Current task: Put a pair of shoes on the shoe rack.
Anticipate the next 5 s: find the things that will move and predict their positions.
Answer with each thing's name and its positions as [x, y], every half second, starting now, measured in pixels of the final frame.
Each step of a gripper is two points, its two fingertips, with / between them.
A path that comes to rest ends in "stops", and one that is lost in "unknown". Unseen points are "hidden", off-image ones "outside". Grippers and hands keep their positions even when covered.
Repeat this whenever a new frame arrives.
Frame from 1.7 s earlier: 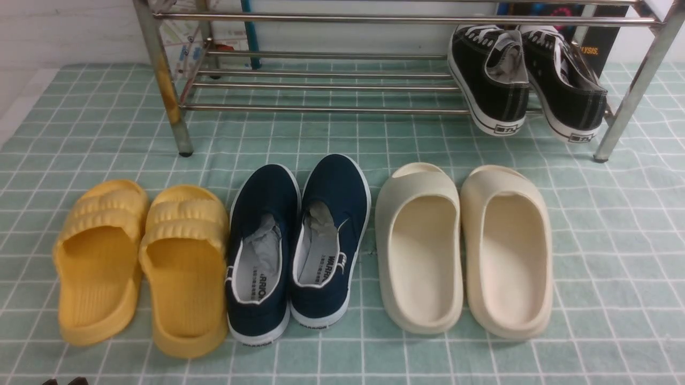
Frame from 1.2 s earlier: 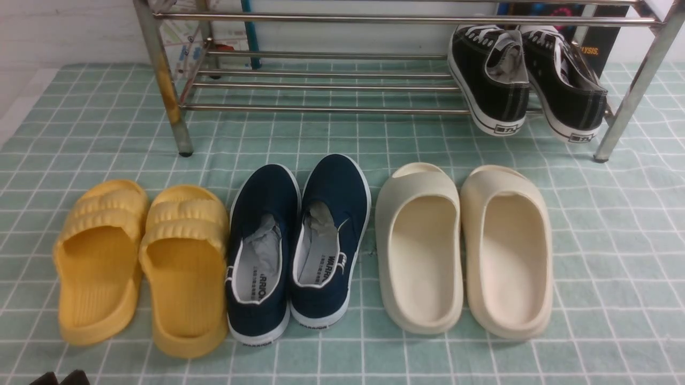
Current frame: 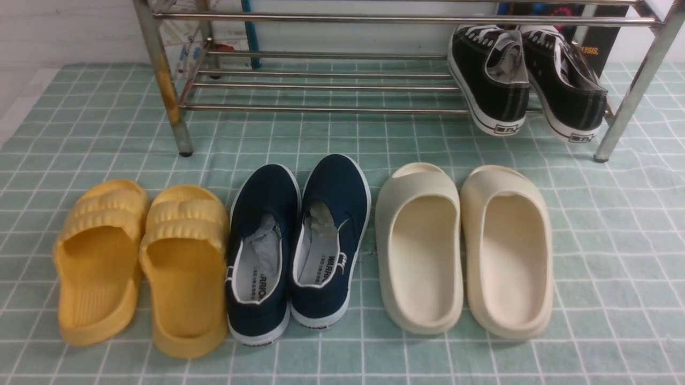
navy canvas shoe: [262, 253] [262, 253] [262, 253] [262, 253] [262, 214] [279, 134] [282, 85] [288, 80] stops
robot's left gripper: outside outside [196, 265]/[197, 265] [224, 277]/[253, 273] [236, 260]/[238, 260] [259, 118]/[262, 117] [269, 90]/[272, 90] [270, 85]/[274, 84] [263, 81]/[287, 72] [256, 51]/[277, 47] [290, 255]/[317, 256]

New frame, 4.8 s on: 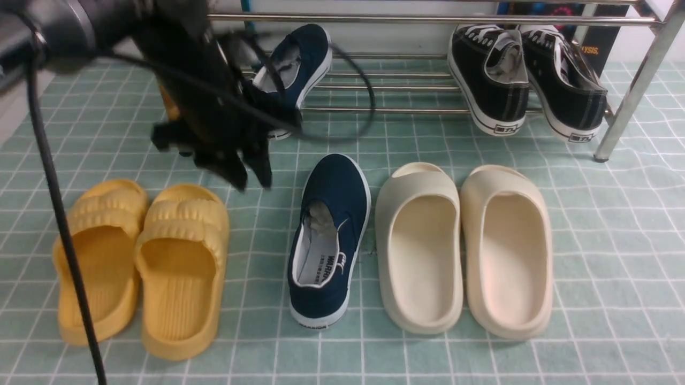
navy canvas shoe: [329, 240] [329, 240] [334, 187] [339, 134] [344, 88] [352, 71] [352, 70] [351, 74] stops
robot's left gripper: [254, 182]/[277, 179] [297, 246]/[327, 247] [303, 236]/[305, 236] [335, 106]/[338, 106] [334, 81]/[336, 81] [342, 69]/[344, 68] [331, 69]/[357, 58] [296, 65]/[305, 65] [260, 137]/[260, 137] [292, 126]/[292, 126] [256, 79]/[257, 79]

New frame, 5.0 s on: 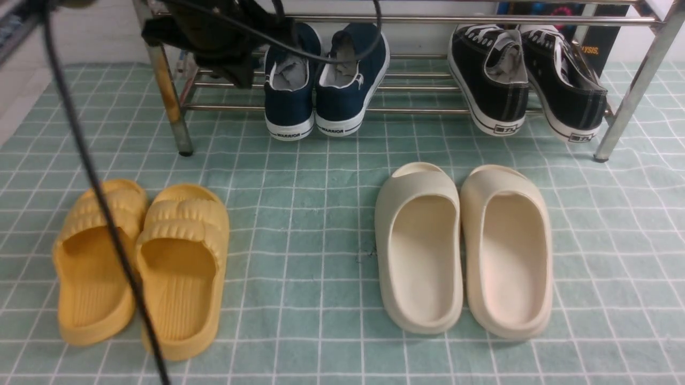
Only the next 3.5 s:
robot's left gripper: [256, 79]/[257, 79] [149, 102]/[149, 102] [100, 232]/[100, 232] [109, 353]/[109, 353] outside outside stops

